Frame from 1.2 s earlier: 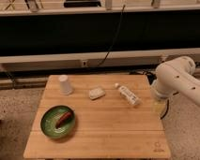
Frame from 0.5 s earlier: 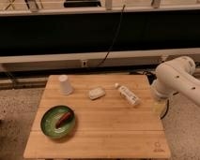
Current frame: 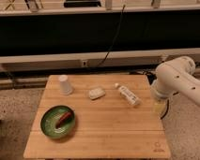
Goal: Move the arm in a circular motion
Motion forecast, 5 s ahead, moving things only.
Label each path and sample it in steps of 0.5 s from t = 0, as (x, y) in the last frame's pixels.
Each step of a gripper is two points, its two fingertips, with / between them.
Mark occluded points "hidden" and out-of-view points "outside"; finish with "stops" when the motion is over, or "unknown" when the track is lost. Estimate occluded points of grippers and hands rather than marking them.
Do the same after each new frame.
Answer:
robot's right gripper: (155, 114)/(149, 91) (154, 113)/(148, 91) (145, 105)/(140, 84) (138, 103)/(133, 82) (130, 102)/(124, 81) (122, 104)/(116, 83) (117, 102)/(114, 91) (115, 99)/(114, 97) (115, 101)/(115, 99) (118, 101)/(117, 99) (120, 100)/(119, 98)

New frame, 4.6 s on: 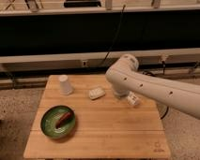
robot's right gripper: (118, 101)/(117, 99) (121, 100)/(120, 98) (122, 100)/(121, 98) (121, 101)/(120, 99) (121, 101)/(120, 99) (124, 101)/(123, 99) (126, 101)/(125, 99) (124, 102)/(123, 100) (127, 101)/(126, 99) (130, 99)/(129, 96) (129, 96)/(128, 94)

